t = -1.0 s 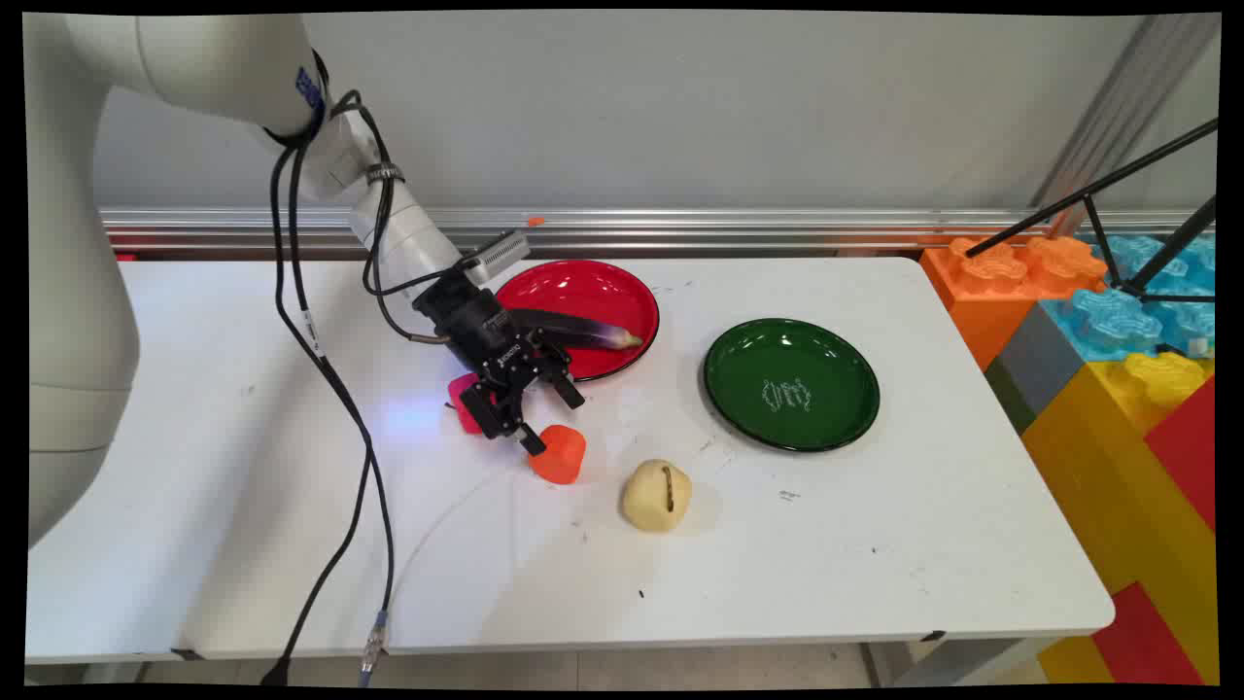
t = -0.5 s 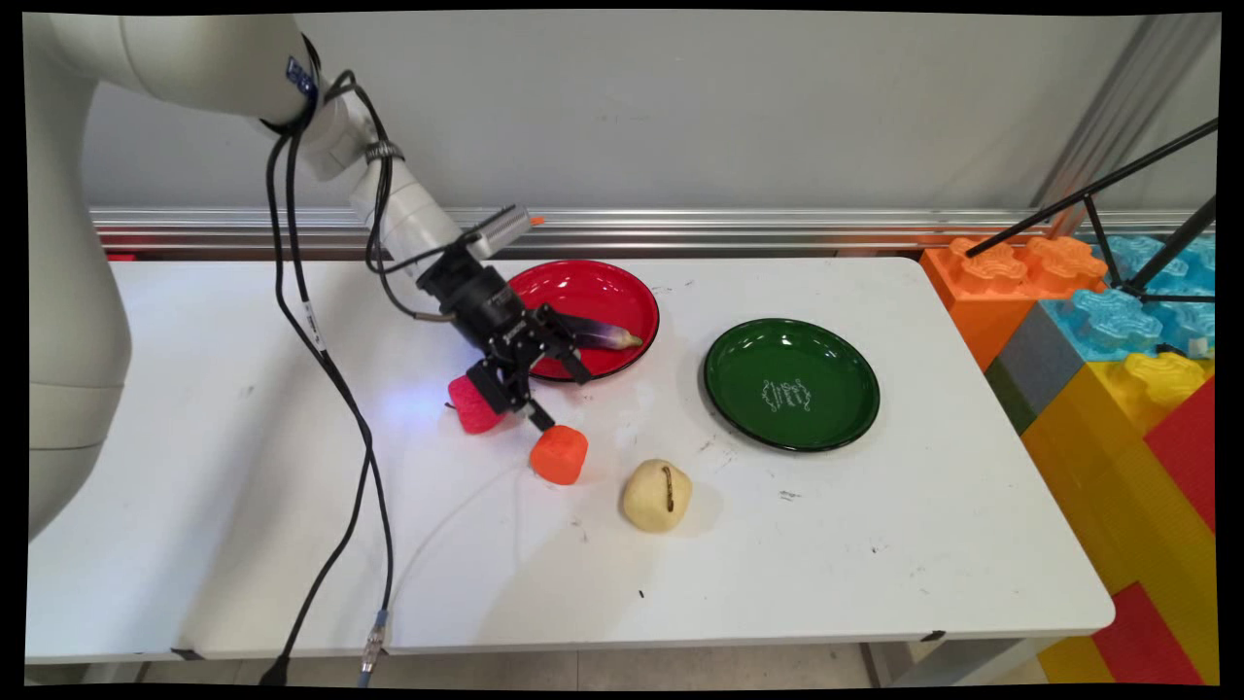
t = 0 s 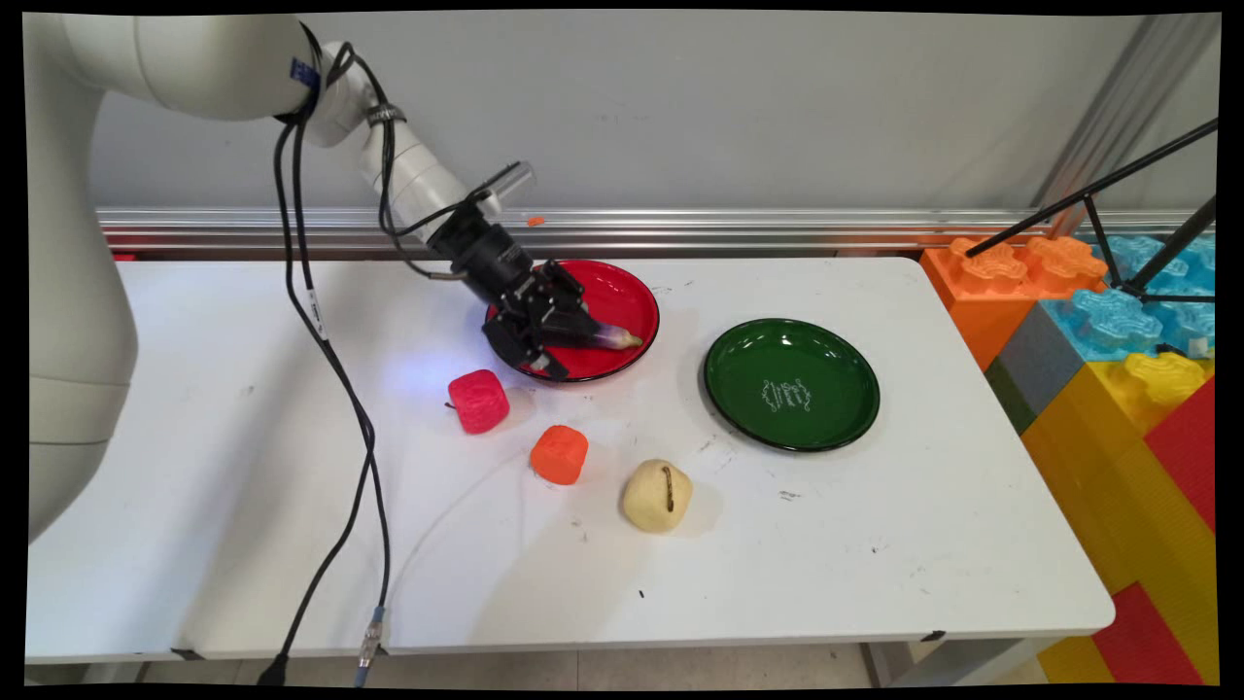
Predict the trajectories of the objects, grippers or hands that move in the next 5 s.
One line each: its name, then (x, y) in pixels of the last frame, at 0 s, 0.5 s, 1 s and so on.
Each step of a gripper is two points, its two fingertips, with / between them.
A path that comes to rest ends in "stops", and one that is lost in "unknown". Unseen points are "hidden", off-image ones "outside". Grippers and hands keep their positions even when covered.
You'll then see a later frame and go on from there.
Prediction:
purple eggplant: (568, 331) (568, 331) (568, 331) (568, 331) (568, 331) (571, 324) (574, 318) (575, 315) (540, 338) (504, 362) (467, 391)
black two-finger gripper: (564, 375)/(601, 331) (560, 341)/(602, 306) (558, 332)/(599, 299) (553, 338)/(590, 304) (546, 340)/(581, 307) (552, 333)/(577, 305) (558, 326)/(574, 303) (559, 324)/(577, 301) (520, 349)/(539, 325) (480, 373)/(500, 348) (438, 403)/(462, 376)

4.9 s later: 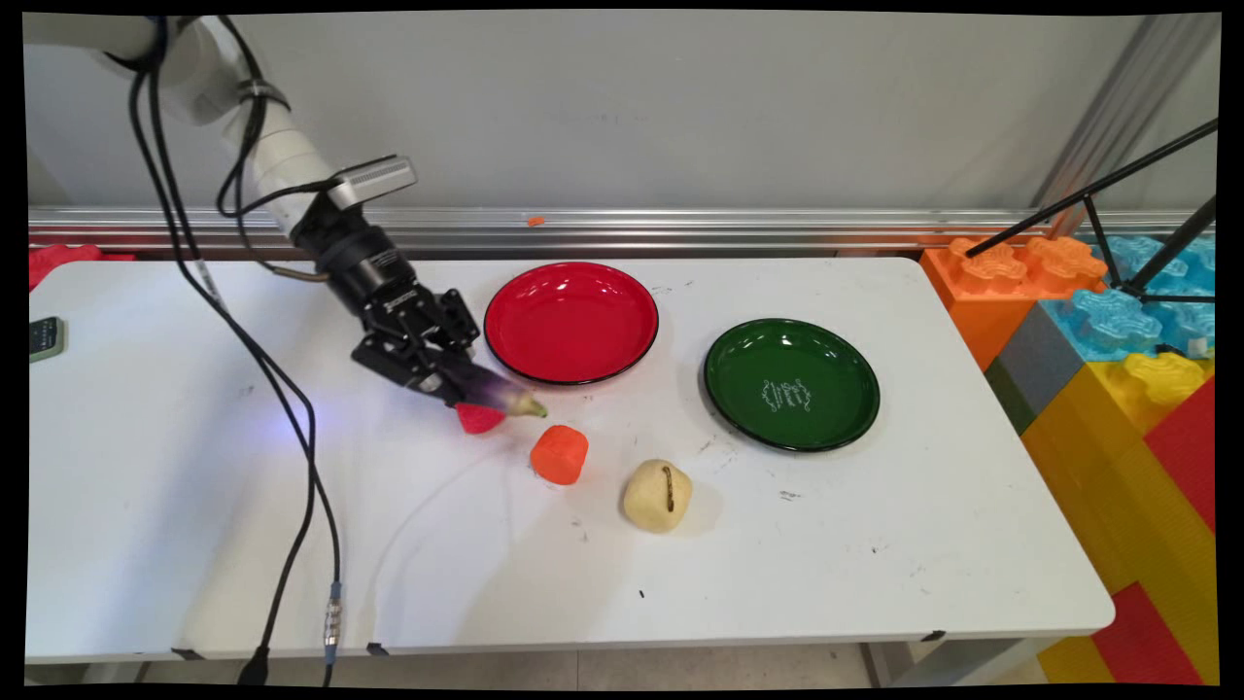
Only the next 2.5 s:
purple eggplant: (470, 385) (455, 423) (473, 448) (490, 466) (501, 476) (509, 482)
black two-finger gripper: (441, 397)/(465, 371) (427, 437)/(450, 406) (444, 463)/(467, 431) (462, 479)/(485, 448) (470, 488)/(492, 457) (476, 494)/(498, 463)

